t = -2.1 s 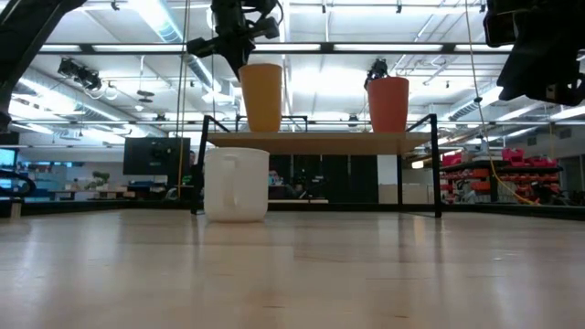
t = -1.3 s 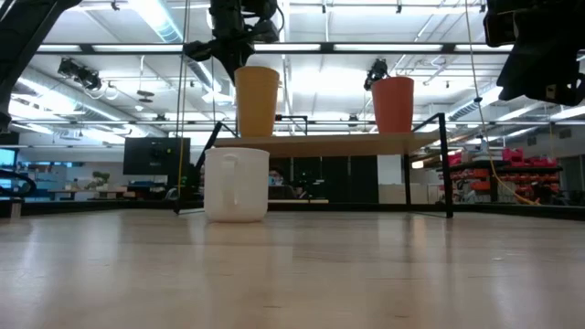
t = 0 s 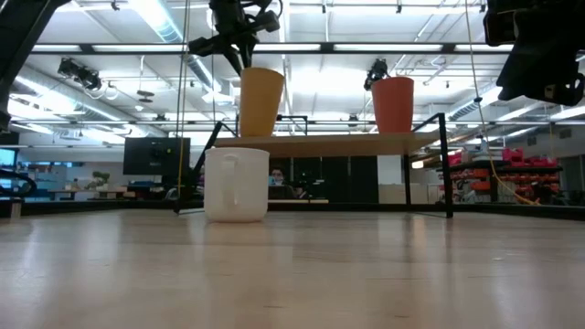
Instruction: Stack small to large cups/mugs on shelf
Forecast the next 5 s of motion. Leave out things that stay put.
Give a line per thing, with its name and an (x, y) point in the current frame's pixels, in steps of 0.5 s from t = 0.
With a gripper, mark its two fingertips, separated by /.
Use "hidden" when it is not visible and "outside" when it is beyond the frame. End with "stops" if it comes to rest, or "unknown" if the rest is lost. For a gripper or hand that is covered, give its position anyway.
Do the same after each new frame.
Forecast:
robot's left gripper: (244, 81)/(249, 79) (244, 68)/(252, 65) (251, 26)/(257, 21) outside outside (141, 15)/(148, 12) (83, 46)/(84, 45) (129, 128)/(135, 126) (179, 141)/(179, 141) (166, 148)/(169, 145) (194, 156)/(198, 150)
robot's right gripper: (504, 81)/(506, 93) (504, 81)/(506, 93) (504, 81)/(506, 93) (516, 58)/(517, 72) (533, 4)/(533, 18) outside outside (549, 69)/(553, 87) (542, 58)/(544, 78) (543, 50)/(544, 71) (543, 41)/(543, 63)

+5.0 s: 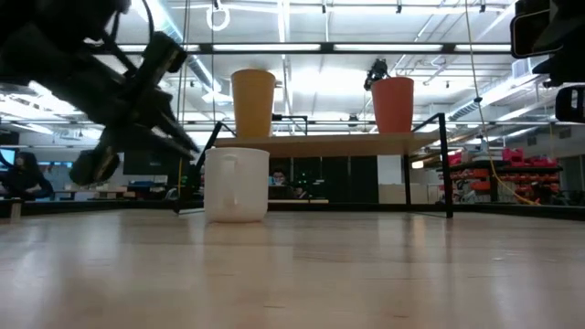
robot's left gripper: (194, 156)/(198, 150) (208, 151)/(215, 138) (209, 164)/(217, 151) (228, 159)/(235, 146) (230, 158)/(236, 145) (234, 159)/(240, 147) (233, 160)/(239, 148) (231, 157)/(236, 147) (227, 154)/(232, 144) (223, 156)/(227, 147) (223, 159)/(227, 151)
robot's right gripper: (543, 41)/(543, 63) (542, 41)/(543, 63) (541, 42)/(541, 63) (541, 43)/(541, 64) (542, 43)/(541, 64) (540, 43)/(540, 65) (539, 44)/(539, 65) (462, 83)/(467, 100) (363, 130)/(369, 144) (304, 145)/(310, 158) (280, 139)/(286, 152)

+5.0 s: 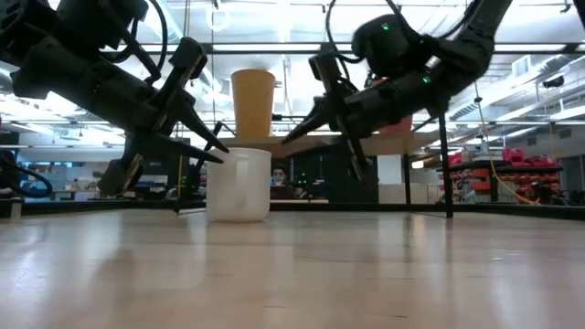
robot's left gripper: (223, 159)/(227, 151) (225, 158)/(230, 149) (240, 149)/(245, 139) (234, 156)/(240, 147) (238, 148)/(243, 140) (216, 136)/(220, 130) (179, 125)/(181, 119) (174, 149)/(177, 143) (168, 143)/(168, 142) (201, 160)/(202, 157) (225, 162)/(226, 159)
robot's right gripper: (280, 139)/(286, 152) (277, 144)/(285, 158) (277, 143)/(284, 157) (277, 145)/(285, 158) (278, 145)/(286, 159) (282, 151)/(290, 165) (282, 144)/(290, 159) (283, 141)/(291, 158) (283, 119)/(290, 136) (283, 115)/(290, 132) (284, 114)/(291, 131)

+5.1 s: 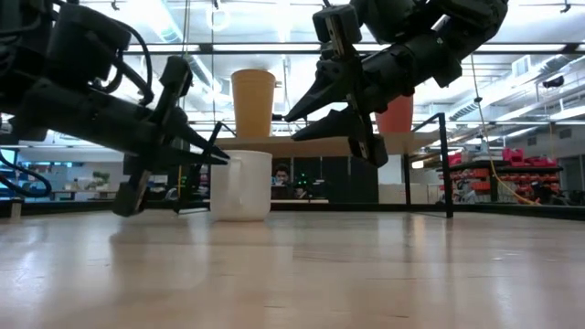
robot's left gripper: (226, 161)/(228, 157) (231, 145)/(232, 141) (227, 159)/(230, 150) (231, 162)/(234, 153) (242, 169)/(247, 155) (245, 166)/(248, 156) (249, 151)/(250, 150) (247, 154)/(249, 146) (243, 159)/(245, 151) stops
robot's right gripper: (284, 113)/(291, 131) (284, 113)/(291, 131) (284, 114)/(291, 131) (284, 114)/(291, 132) (284, 132)/(291, 146) (292, 147)/(298, 157) (292, 147)/(298, 157) (280, 155)/(287, 166) (276, 158)/(283, 168) (261, 157)/(268, 167) (252, 164)/(260, 174)

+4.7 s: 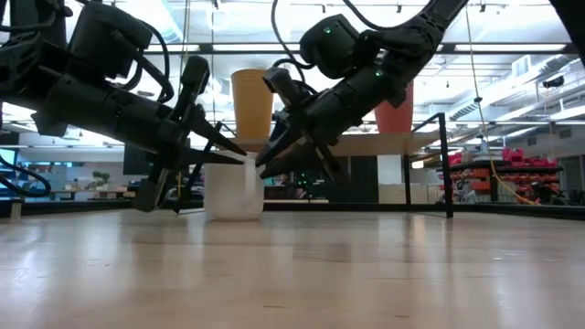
white mug: (234, 186) (235, 186) (236, 186) (251, 186) (249, 186) (254, 170) (259, 155) (280, 131) (319, 97) (333, 82) (342, 79)
robot's left gripper: (243, 161)/(245, 154) (243, 160)/(245, 153) (241, 164)/(244, 156) (250, 163)/(253, 156) (253, 163)/(255, 157) (257, 151)/(257, 149) (263, 130)/(263, 129) (287, 88)/(287, 87) (332, 61)/(332, 60) (357, 29)/(357, 28) (348, 55)/(348, 54)
robot's right gripper: (251, 161)/(259, 171) (252, 164)/(260, 173) (251, 163)/(259, 173) (250, 161)/(258, 171) (251, 163)/(259, 173) (255, 153)/(262, 164) (309, 95)/(316, 106) (356, 74)/(362, 86) (411, 9)/(414, 22) (447, 0)/(448, 14) outside

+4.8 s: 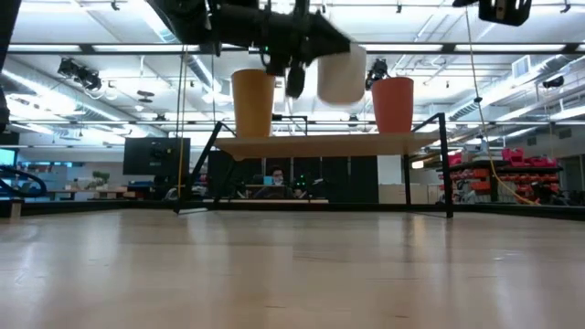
white mug: (342, 73) (342, 87) (343, 101) (341, 104) (339, 106) (337, 108) stops
robot's left gripper: (353, 43)/(353, 42) (343, 72)/(343, 71) (354, 75)/(354, 74) (354, 79)/(354, 78) (354, 84)/(354, 82) (354, 88)/(355, 81) (354, 84)/(354, 76) (353, 84)/(354, 76) (354, 86)/(355, 78) stops

